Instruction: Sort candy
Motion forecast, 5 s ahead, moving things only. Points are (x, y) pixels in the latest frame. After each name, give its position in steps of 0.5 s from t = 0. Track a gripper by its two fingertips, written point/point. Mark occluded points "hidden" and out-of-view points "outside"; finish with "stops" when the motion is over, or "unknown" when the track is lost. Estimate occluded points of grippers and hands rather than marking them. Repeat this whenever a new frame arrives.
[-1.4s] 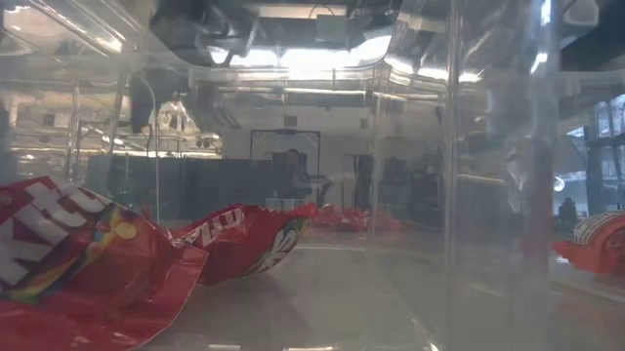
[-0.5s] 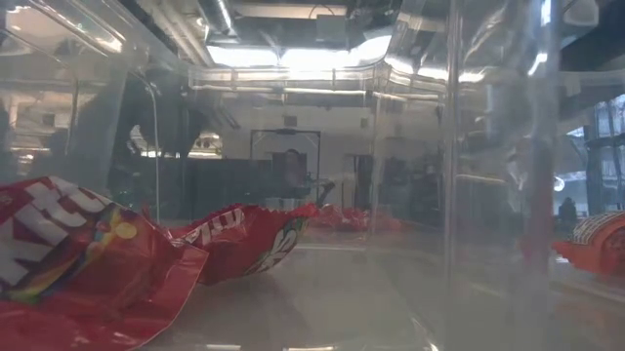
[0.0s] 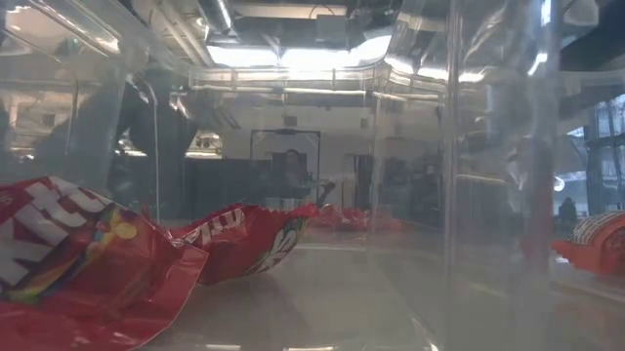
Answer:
red Skittles packet: hidden hidden hidden hidden (244, 66) (221, 165) (209, 190) stops
robot's left gripper: (3, 217)/(1, 221) (74, 175)/(75, 175) (146, 86)/(146, 85) outside outside (221, 182)/(219, 179) (217, 136)/(202, 81) outside (179, 72)/(181, 57) (123, 158)/(128, 159) (61, 202)/(79, 208)
robot's right gripper: (415, 59)/(415, 60) (415, 60)/(415, 60) (416, 60)/(416, 60) (410, 53)/(410, 53) (409, 61)/(409, 62) (411, 69)/(411, 69) (411, 69)/(411, 69) (412, 69)/(412, 70) stops

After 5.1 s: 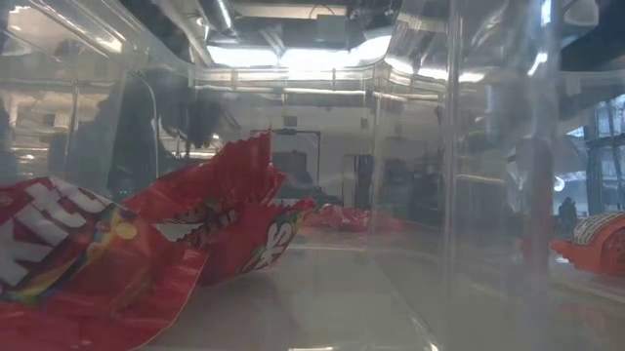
red Skittles packet: (207, 191) (207, 191) (207, 191) (207, 191) (207, 191) (207, 191) (229, 186) (238, 218) (239, 226) stops
red Skittles packet: hidden hidden hidden (176, 148) hidden hidden (303, 193) (314, 221) (317, 228) stops
robot's left gripper: (50, 207)/(68, 214) (25, 227)/(38, 233) (89, 206)/(89, 206) (179, 126)/(179, 126) (231, 33)/(231, 33) outside outside (224, 3)/(224, 3) (222, 30)/(222, 19) (209, 93)/(218, 88) (197, 121)/(213, 120)
robot's right gripper: (414, 73)/(414, 73) (412, 76)/(412, 76) (412, 76)/(412, 76) (412, 76)/(412, 76) (413, 76)/(412, 76) (415, 78)/(415, 78) (417, 79)/(417, 79) (429, 89)/(429, 89) (430, 90)/(430, 90) (430, 90)/(430, 90) (440, 100)/(440, 100)

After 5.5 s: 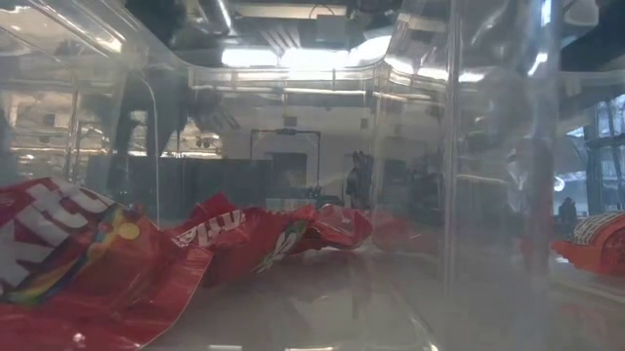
red Skittles packet: (317, 228) (317, 228) (317, 228) (317, 228) (317, 228) (317, 228) (317, 228) (317, 228) (309, 223) (298, 216) (298, 216)
red Skittles packet: hidden hidden hidden hidden (156, 144) (223, 50) (232, 16) (225, 48) (225, 166) (225, 288) (225, 288)
robot's left gripper: (129, 162)/(156, 163) (71, 202)/(115, 209) (77, 228)/(120, 230) (101, 221)/(104, 221) (178, 148)/(179, 147) (244, 38)/(245, 36) outside (253, 56)/(253, 52) (242, 100)/(242, 60) outside (277, 29)/(286, 13)
robot's right gripper: (434, 107)/(433, 107) (420, 100)/(420, 100) (421, 100)/(421, 100) (421, 100)/(421, 100) (421, 100)/(420, 100) (414, 96)/(414, 96) (404, 100)/(404, 100) (403, 99)/(403, 100) (404, 100)/(404, 100) (402, 91)/(402, 92) (390, 83)/(390, 84)

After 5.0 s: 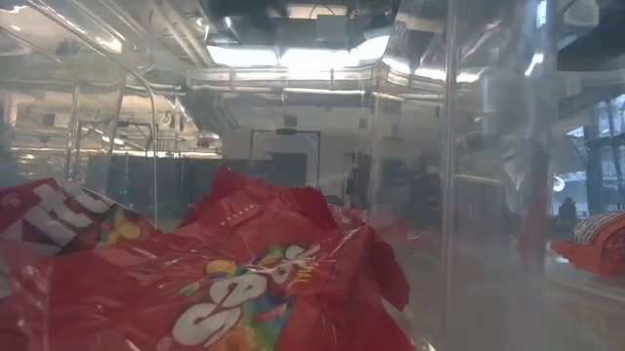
red Skittles packet: (298, 216) (298, 216) (298, 216) (298, 216) (298, 216) (298, 216) (298, 216) (312, 218) (327, 220) stops
red Skittles packet: (225, 288) (225, 288) (225, 288) (225, 288) (225, 288) (225, 288) (225, 288) (304, 289) (391, 291) stops
red Skittles packet: hidden hidden hidden hidden (342, 213) (336, 96) hidden hidden (237, 119) (190, 185) (190, 185)
clear plastic bin: (244, 180) (244, 180) (244, 180) (244, 180) (244, 180) (244, 180) (244, 180) (267, 180) (293, 180) stops
robot's left gripper: (277, 29)/(286, 13) (240, 93)/(245, 86) (216, 133)/(218, 129) (214, 137)/(213, 133) (213, 137)/(212, 134) (214, 137)/(213, 134) (206, 139)/(204, 137) (198, 141)/(195, 139) (196, 142)/(193, 139) (194, 142)/(191, 139) (191, 143)/(189, 140)
robot's right gripper: (390, 83)/(390, 84) (367, 101)/(371, 115) (329, 164)/(352, 173) (328, 209)/(356, 211) (331, 214)/(337, 214) (327, 99)/(331, 103) outside (279, 40)/(276, 53) (267, 24)/(257, 75) (353, 2)/(347, 18) (447, 13)/(446, 13)

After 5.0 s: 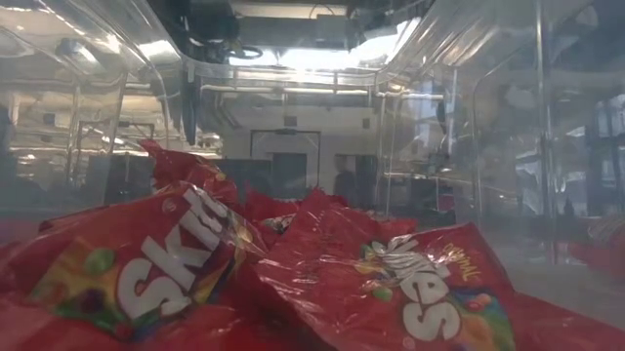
red Skittles packet: (327, 220) (327, 220) (317, 219) (254, 218) (215, 218) stops
red Skittles packet: (391, 291) (391, 291) (378, 289) (236, 289) (146, 291) stops
red Skittles packet: (190, 185) (190, 185) (186, 185) (127, 188) (90, 190) stops
clear plastic bin: (293, 180) (293, 180) (283, 180) (214, 180) (171, 180) stops
robot's left gripper: (191, 143)/(189, 140) (193, 143)/(194, 139) (196, 142)/(198, 139) (194, 143)/(196, 139) (197, 132)/(197, 129) (216, 77)/(217, 70) stops
robot's right gripper: (447, 13)/(446, 13) (589, 81)/(589, 81) outside outside outside (422, 107)/(424, 109) (400, 184)/(413, 188) (389, 203)/(400, 202) (389, 223)/(398, 221) (400, 171)/(400, 171) (323, 5)/(323, 6)

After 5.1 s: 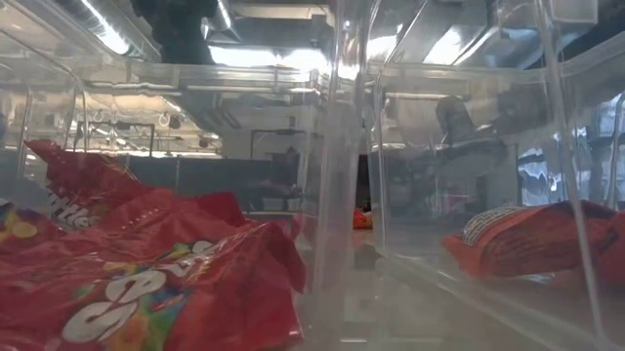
red Skittles packet: hidden hidden (122, 3) (87, 33) (43, 166) (34, 197) stops
robot's left gripper: (215, 77)/(216, 70) (198, 66)/(197, 57) outside outside outside outside outside outside (192, 4)/(192, 4) (201, 19)/(201, 19) (202, 19)/(202, 19)
robot's right gripper: outside outside outside (104, 42)/(105, 43) (108, 43)/(133, 76) outside outside/(281, 12) (355, 102)/(365, 108) (365, 179)/(356, 171) (349, 215)/(343, 204) (340, 209)/(338, 197)

